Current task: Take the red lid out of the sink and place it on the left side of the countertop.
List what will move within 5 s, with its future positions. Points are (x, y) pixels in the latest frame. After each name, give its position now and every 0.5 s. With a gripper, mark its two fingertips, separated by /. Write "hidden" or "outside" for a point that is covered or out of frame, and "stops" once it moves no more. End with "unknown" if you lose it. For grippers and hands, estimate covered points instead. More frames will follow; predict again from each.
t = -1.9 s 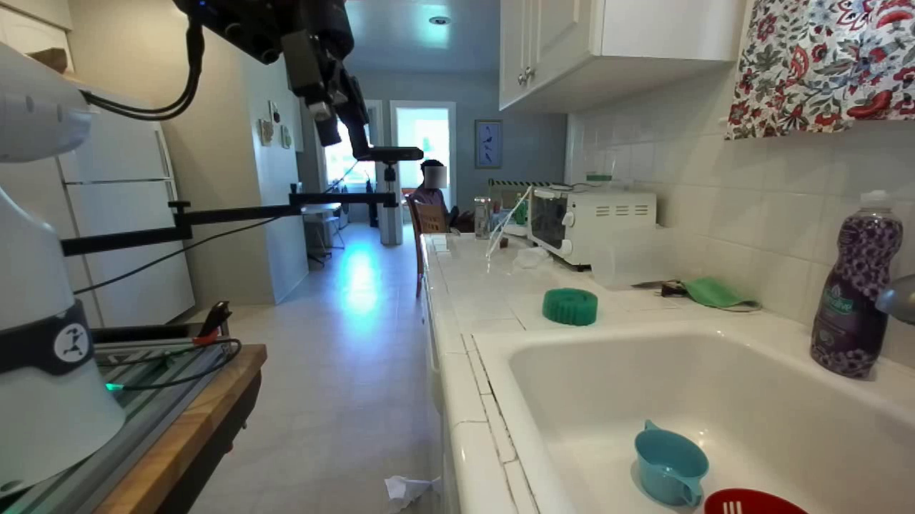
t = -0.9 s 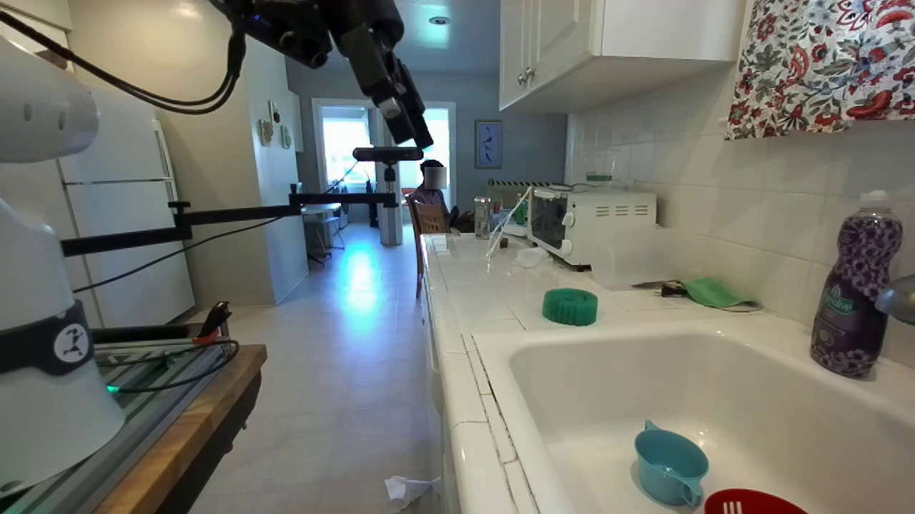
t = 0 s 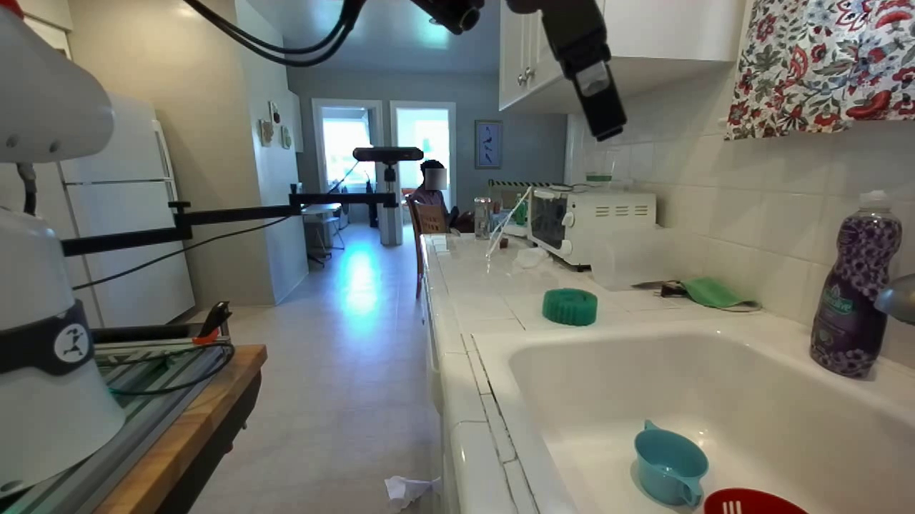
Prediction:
gripper: (617, 129)/(615, 137) (633, 151)/(627, 154) (737, 238)/(698, 221) (723, 296)/(686, 274) (732, 302)/(694, 280) (718, 407)/(684, 368) (776, 460)/(728, 414) (780, 464)/(731, 417) (742, 491)/(697, 442) (779, 454)/(723, 417) (782, 461)/(724, 423)

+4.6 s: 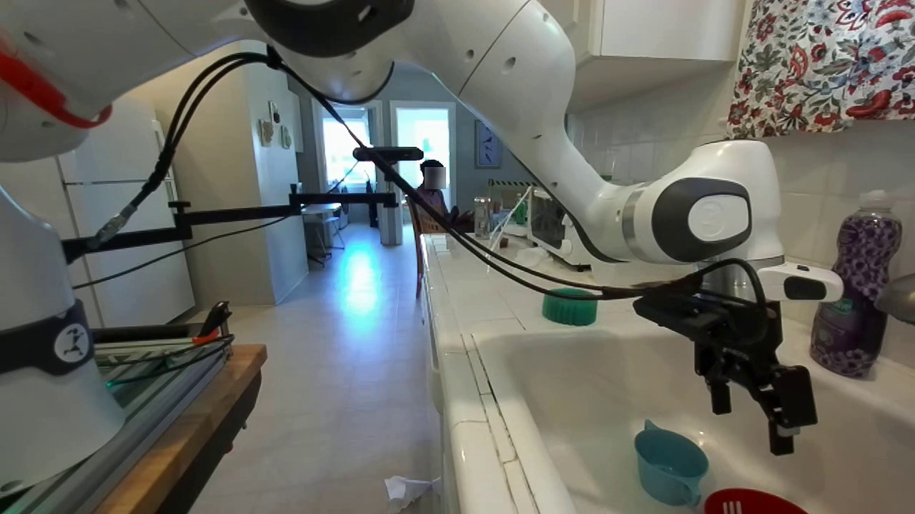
gripper: (782, 452)/(725, 416) (781, 471)/(723, 431) outside/(723, 468) (784, 496)/(728, 455) (782, 491)/(732, 454) (782, 512)/(737, 475) (783, 511)/(739, 474) outside/(735, 494) outside outside outside/(747, 509)

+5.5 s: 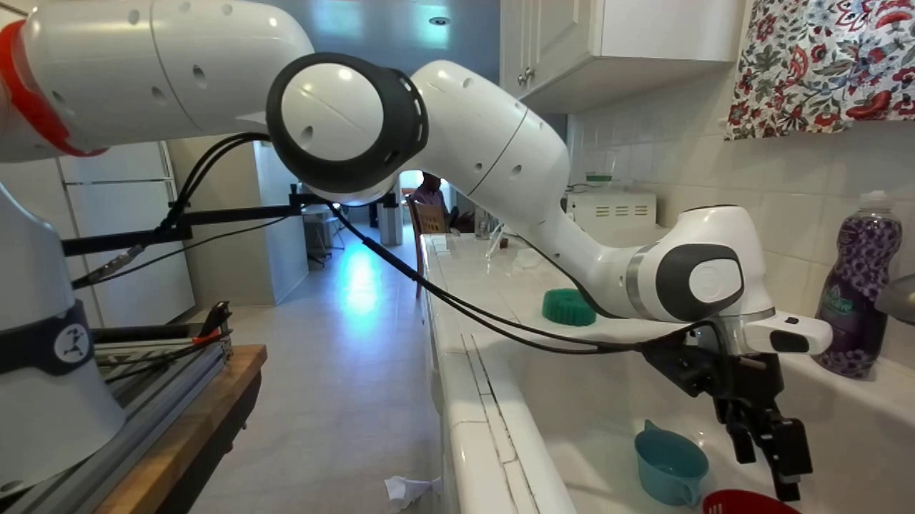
red plastic lid: (752, 510) (753, 510) (753, 511) (754, 512) (767, 502) (790, 481) (784, 461) (757, 448) (731, 439) (707, 396) (682, 326)
gripper: (789, 496)/(749, 463) (764, 501)/(718, 462) outside/(716, 485) (739, 512)/(730, 503) (740, 501)/(739, 499) (757, 448)/(756, 447) (747, 415)/(746, 414) (727, 410)/(725, 409) (702, 408)/(701, 407) (679, 366)/(678, 365) (651, 307)/(650, 307)

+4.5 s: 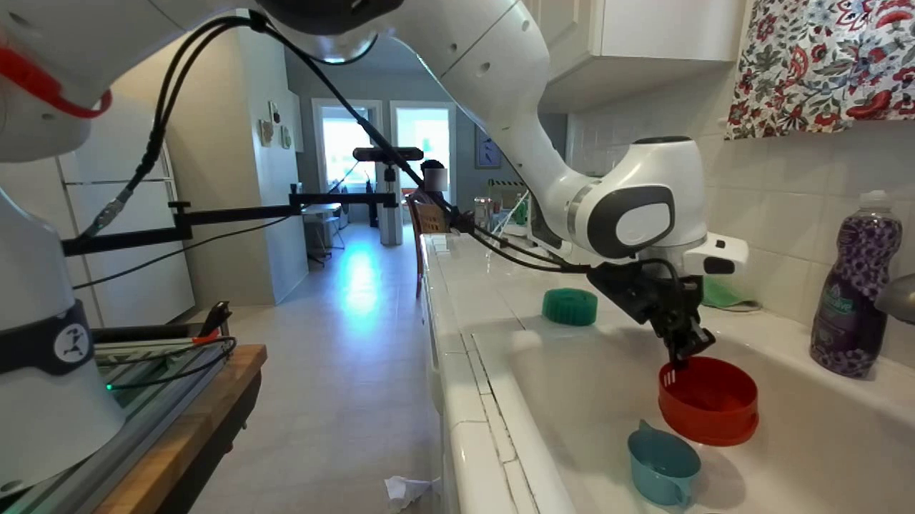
red plastic lid: (709, 401) (684, 330) (676, 294) (659, 275) (650, 270) (641, 280) (645, 286) (653, 290) stops
gripper: (681, 370)/(680, 369) (653, 310)/(652, 310) (641, 283)/(639, 283) (625, 273)/(623, 273) (615, 264)/(613, 264) (609, 267)/(608, 267) (641, 260)/(616, 261) (707, 237)/(654, 242) (705, 259)/(653, 244) (666, 285)/(628, 262) (655, 287)/(621, 261)

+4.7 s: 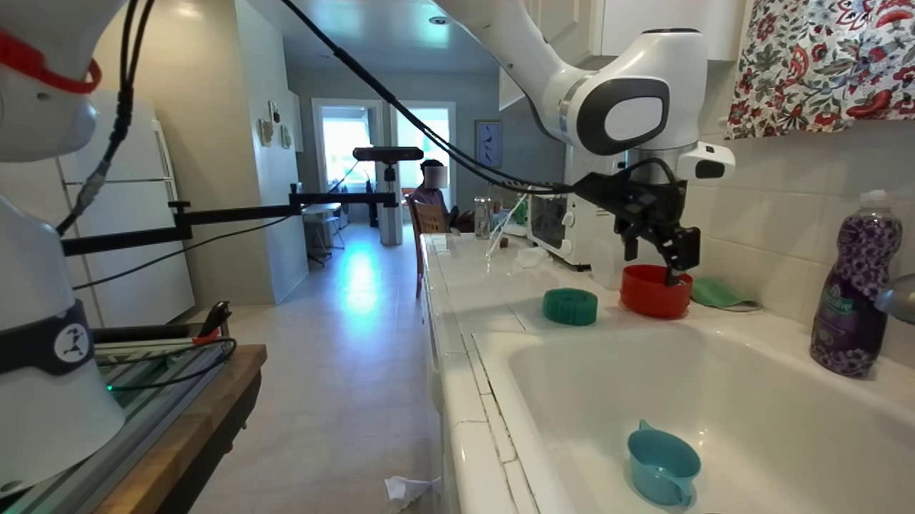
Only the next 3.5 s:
gripper: (672, 285)/(633, 262) (659, 263)/(624, 239) (644, 221)/(607, 200) (612, 205)/(576, 186) (610, 206)/(574, 187) (550, 199)/(520, 184) (476, 202)/(457, 193) (471, 213)/(463, 209)

